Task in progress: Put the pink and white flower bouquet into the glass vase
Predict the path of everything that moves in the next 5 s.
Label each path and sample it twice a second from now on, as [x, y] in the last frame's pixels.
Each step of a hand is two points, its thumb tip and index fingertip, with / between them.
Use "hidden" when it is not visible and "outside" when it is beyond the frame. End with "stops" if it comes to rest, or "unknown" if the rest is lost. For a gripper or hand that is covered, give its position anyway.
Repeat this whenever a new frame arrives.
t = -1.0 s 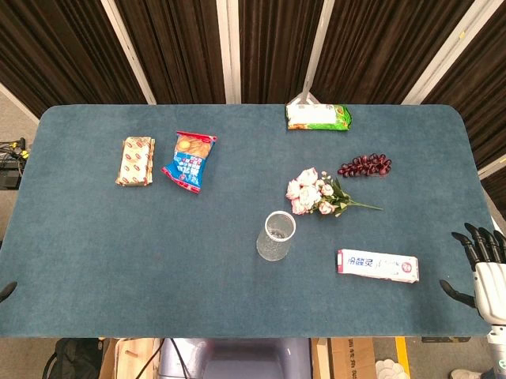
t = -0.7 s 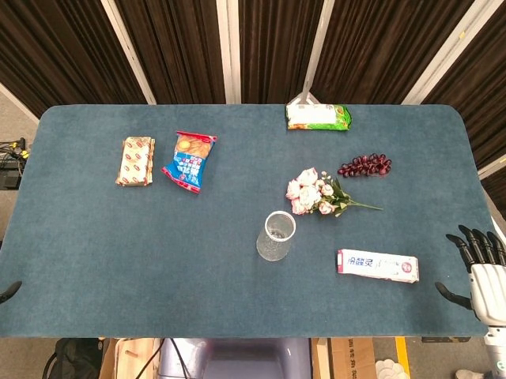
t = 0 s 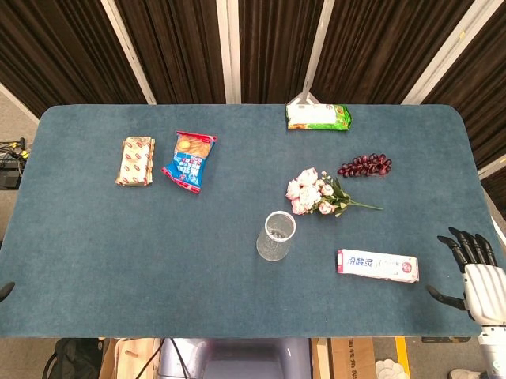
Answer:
pink and white flower bouquet: [319, 193] [319, 193] [319, 193] [319, 193] [319, 193] [319, 193] [319, 194] [318, 196] [320, 193] [339, 177] [385, 138]
left robot hand: [13, 283]/[0, 235] [5, 282]/[0, 235] [4, 281]/[0, 234] [2, 280]/[0, 232] outside [2, 279]/[0, 231] [6, 278]/[0, 230] [6, 274]/[0, 227] [10, 273]/[0, 226] stops
right robot hand: [428, 287]/[438, 237] [403, 267]/[408, 217] [369, 239]/[367, 191] [346, 229]/[342, 182] [331, 225]/[330, 180] [328, 215]/[331, 170] [318, 214]/[320, 172] [315, 212]/[318, 180] [323, 204]/[323, 178] [344, 189]/[345, 163] [376, 153]/[383, 128]

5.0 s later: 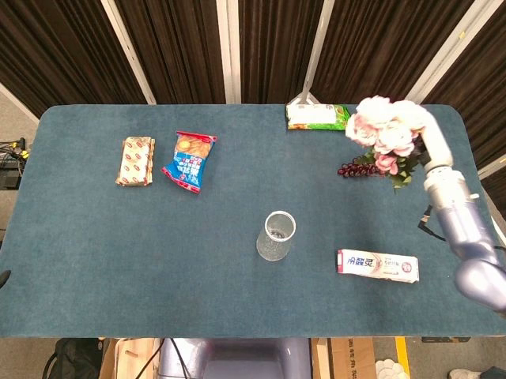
pink and white flower bouquet: [386, 138] [374, 130] [337, 140] [309, 155] [295, 171] [290, 191] [283, 205] [277, 211] [271, 208] [277, 203] [277, 203]
right robot hand: [378, 154]/[384, 129] [355, 138]/[369, 117] [317, 145]/[331, 126] [292, 160]/[305, 142] [282, 177]/[292, 158] [281, 198]/[287, 178] [277, 213]/[281, 193] [273, 221]/[278, 197] [260, 227]/[270, 189] [296, 227]/[301, 169] [387, 220]/[402, 158]

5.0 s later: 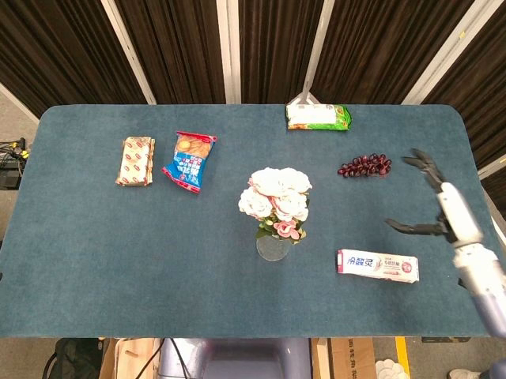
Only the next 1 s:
right robot hand: [387, 220]/[402, 158] [444, 272]/[466, 215] [438, 298]/[448, 242]

